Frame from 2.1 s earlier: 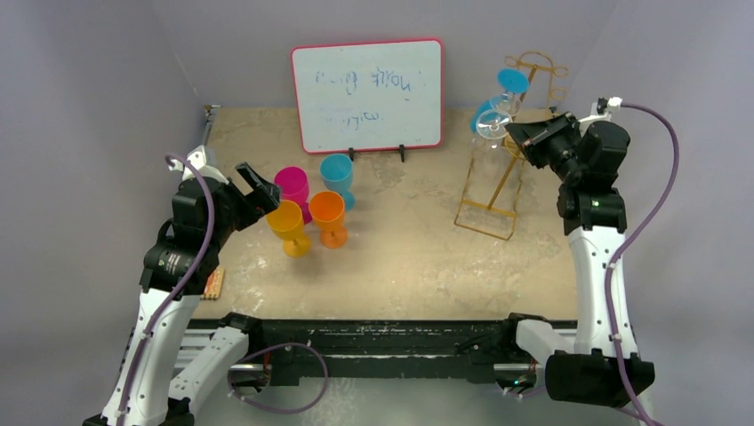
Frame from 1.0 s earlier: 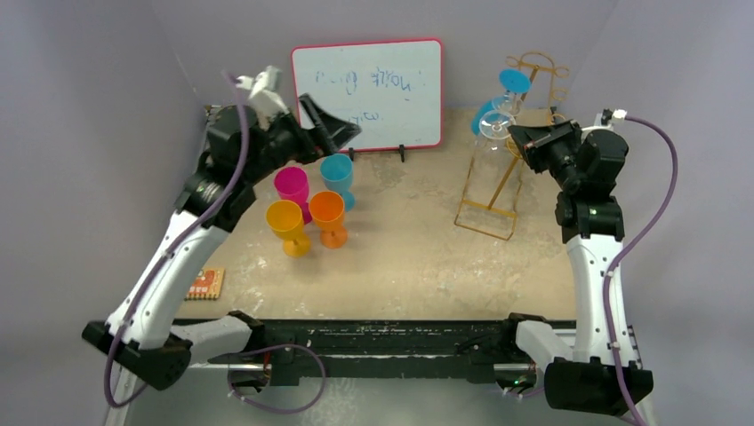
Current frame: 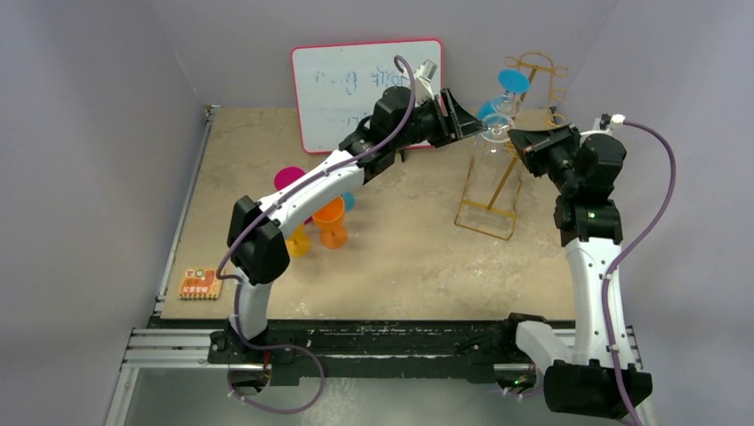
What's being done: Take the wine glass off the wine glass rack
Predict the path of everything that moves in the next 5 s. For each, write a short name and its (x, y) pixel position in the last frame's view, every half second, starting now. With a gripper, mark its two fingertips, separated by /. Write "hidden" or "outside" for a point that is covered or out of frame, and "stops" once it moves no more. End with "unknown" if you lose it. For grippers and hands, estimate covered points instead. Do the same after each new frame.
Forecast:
clear champagne flute: (489, 147) (489, 147) (485, 144) (482, 140) (473, 133) (456, 144) (429, 165) (403, 213) (402, 215) (390, 225) (370, 232)
robot's left gripper: (472, 130)/(485, 125) (486, 127)/(491, 125) (491, 124)/(493, 123) (488, 121)/(490, 120) (484, 114)/(485, 113) (468, 127)/(469, 127) (440, 154)/(441, 153) (412, 206)/(414, 206) (397, 206)/(405, 207) (358, 197)/(377, 194) (318, 194)/(347, 184)
robot's right gripper: (511, 132)/(511, 132) (510, 132)/(510, 132) (509, 132)/(509, 132) (505, 130)/(505, 131) (499, 124)/(500, 126) (484, 126)/(487, 131) (448, 172)/(453, 174) (419, 221)/(419, 221) (415, 228)/(415, 228) (396, 248)/(396, 248) (377, 269)/(377, 269)

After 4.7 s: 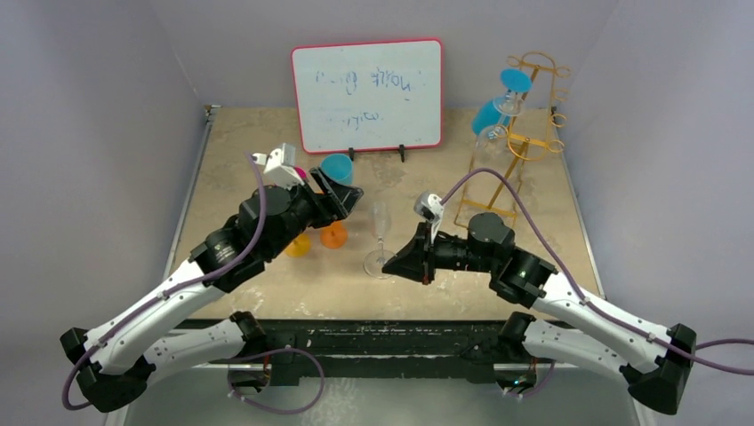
clear champagne flute: (379, 233) (363, 232) (353, 229) (356, 225) (355, 225) (354, 232) (353, 232) (351, 234) (349, 236) (354, 229) (358, 210)
robot's left gripper: (338, 196)/(360, 190) (314, 186)/(349, 175) (292, 169)/(315, 152) (316, 177)/(333, 163) (319, 188)/(337, 180) (333, 202)/(349, 200) (341, 206)/(344, 206) (343, 215)/(344, 216) (339, 213)/(341, 214) (339, 210)/(342, 210) (335, 192)/(338, 193)
robot's right gripper: (383, 265)/(383, 265) (372, 276)/(372, 275) (371, 284)/(371, 284) (375, 276)/(375, 276) (383, 271)/(383, 271) (387, 273)/(387, 272) (392, 269)/(392, 269) (392, 266)/(392, 266) (398, 261)/(396, 254) (400, 265)/(401, 239) (399, 255)/(418, 221)

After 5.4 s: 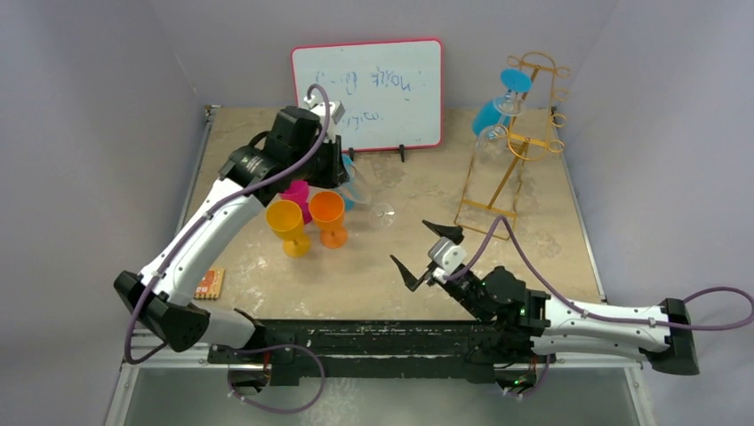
clear champagne flute: (360, 192) (375, 180) (376, 185) (370, 183) (366, 179) stops
robot's left gripper: (345, 177)/(348, 177) (361, 168)/(365, 169) (368, 169)/(371, 170) (359, 166)/(363, 167) (360, 164)/(364, 165) (356, 156)/(363, 158) (354, 155)/(359, 156) (353, 155)/(361, 156) (316, 148)/(345, 147) (266, 160)/(301, 153) (226, 164)/(265, 152)
robot's right gripper: (391, 254)/(420, 221) (398, 250)/(431, 251) (416, 254)/(445, 260) (406, 264)/(438, 269) (408, 262)/(439, 268) (410, 265)/(441, 272) (411, 265)/(442, 272) (413, 265)/(444, 273) (399, 264)/(433, 262) (369, 245)/(404, 236) (331, 186)/(370, 173)

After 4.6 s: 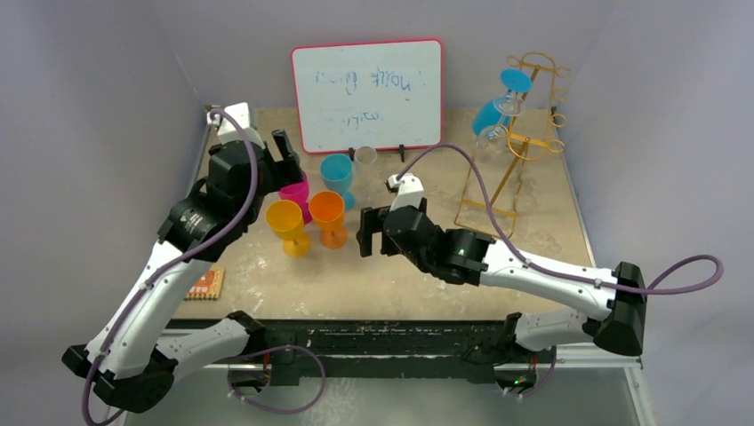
robot's left gripper: (256, 163)/(294, 155) (219, 169)/(257, 155) (208, 193)/(246, 177) (209, 200)/(248, 184) (211, 200)/(249, 185) (211, 201)/(249, 187) (212, 202)/(250, 187) (215, 201)/(253, 187) (220, 203)/(256, 188) stops
robot's right gripper: (358, 234)/(395, 225) (339, 155)/(380, 147) (440, 87)/(480, 95) (512, 90)/(546, 105) (520, 96)/(540, 107) (514, 101)/(525, 108) (518, 101)/(522, 103) (517, 100)/(517, 100) (514, 100)/(514, 100) (512, 104)/(512, 104) (509, 104)/(509, 105)

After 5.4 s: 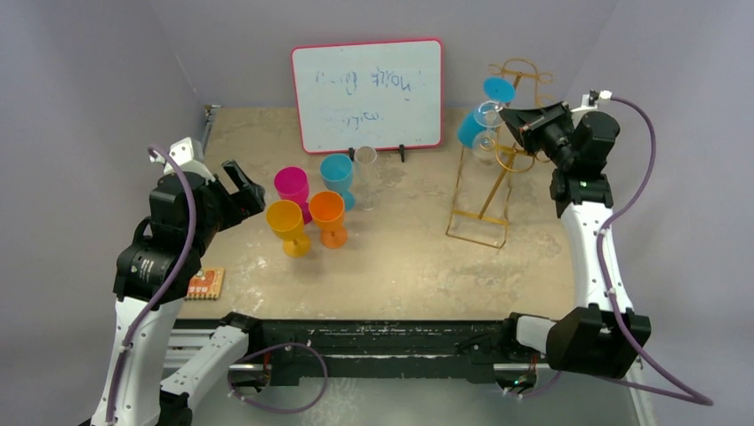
clear wine glass: (487, 136) (480, 143) (479, 140) (475, 136) (468, 134) (460, 132) (453, 131) (445, 130) (424, 133) (404, 136) (372, 176)
gold wire glass rack: (498, 158) (492, 162) (491, 162) (489, 162) (484, 161) (476, 162) stops
blue plastic goblet: (482, 115) (473, 124) (470, 122) (468, 120) (465, 119) (459, 119) stops
robot's left gripper: (226, 202)/(262, 188) (229, 201)/(264, 187) (229, 202)/(264, 188) (231, 202)/(265, 188) (231, 203)/(266, 188) (233, 203)/(267, 189) (234, 203)/(268, 188) (236, 202)/(269, 188) (237, 203)/(270, 188) (237, 201)/(269, 186) (243, 193)/(273, 179)
robot's right gripper: (501, 112)/(501, 112) (495, 120)/(495, 120) (495, 116)/(495, 116) (492, 112)/(492, 112) (482, 107)/(482, 108) (470, 106)/(470, 107) (469, 103)/(469, 103) (459, 101)/(459, 102) (445, 102)/(445, 102) (420, 102)/(420, 102) (359, 160)/(359, 160)

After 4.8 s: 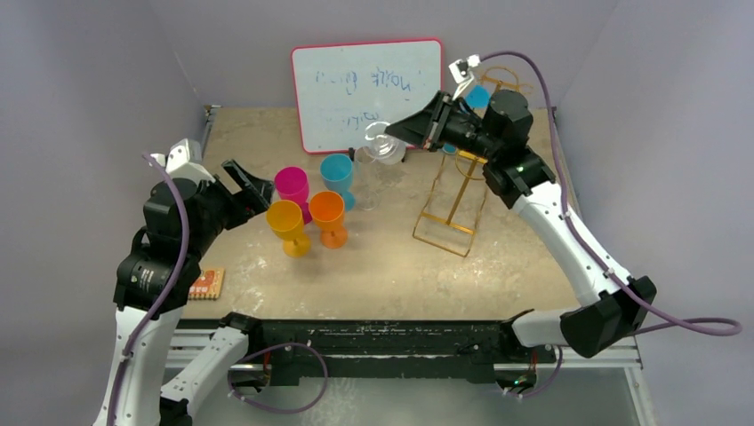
clear wine glass: (385, 145) (357, 211) (354, 225) (353, 223) (353, 221) (356, 219) (359, 215) (362, 212) (367, 204) (363, 205) (355, 222)
robot's left gripper: (241, 197)/(272, 182) (244, 194)/(274, 179) (303, 200)/(320, 201) (321, 227)/(326, 230) (335, 228)/(338, 230) (349, 229)/(349, 229) (354, 218)/(355, 219) (355, 219)/(356, 220) (343, 206)/(354, 217) (282, 172)/(310, 162) (301, 178)/(327, 165)
robot's right gripper: (388, 128)/(388, 128) (345, 220)/(345, 220) (350, 228)/(350, 228) (348, 224)/(348, 224) (347, 223)/(348, 223) (350, 230)/(355, 220) (363, 238)/(367, 229) (354, 230)/(354, 229) (359, 229)/(359, 229) (358, 259)/(358, 259) (371, 272)/(371, 272)

